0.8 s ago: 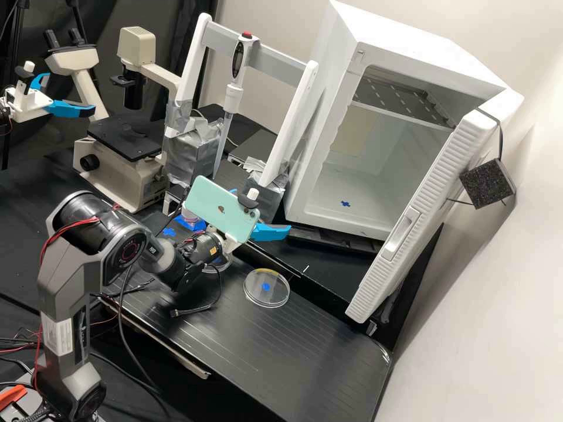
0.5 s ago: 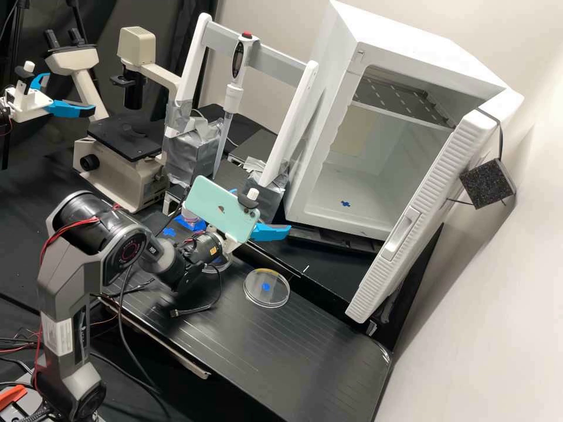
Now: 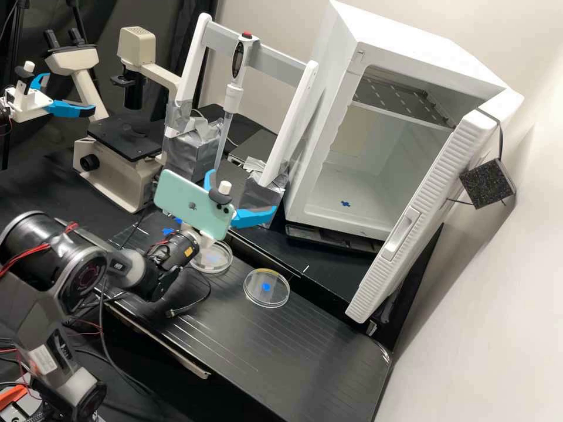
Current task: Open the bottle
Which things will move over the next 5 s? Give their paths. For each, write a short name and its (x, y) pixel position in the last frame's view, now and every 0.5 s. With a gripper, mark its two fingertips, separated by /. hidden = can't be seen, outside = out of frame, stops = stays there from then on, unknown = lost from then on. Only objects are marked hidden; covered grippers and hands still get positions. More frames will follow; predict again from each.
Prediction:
robot's right gripper: (276, 211)/(213, 171) (227, 192)/(155, 165) (227, 210)/(159, 184) (206, 201)/(197, 197) (204, 199)/(195, 196) (202, 199)/(193, 196) (200, 199)/(191, 195) (202, 200)/(193, 196) (203, 200)/(193, 196) (205, 190)/(195, 186) (193, 201)/(183, 197)

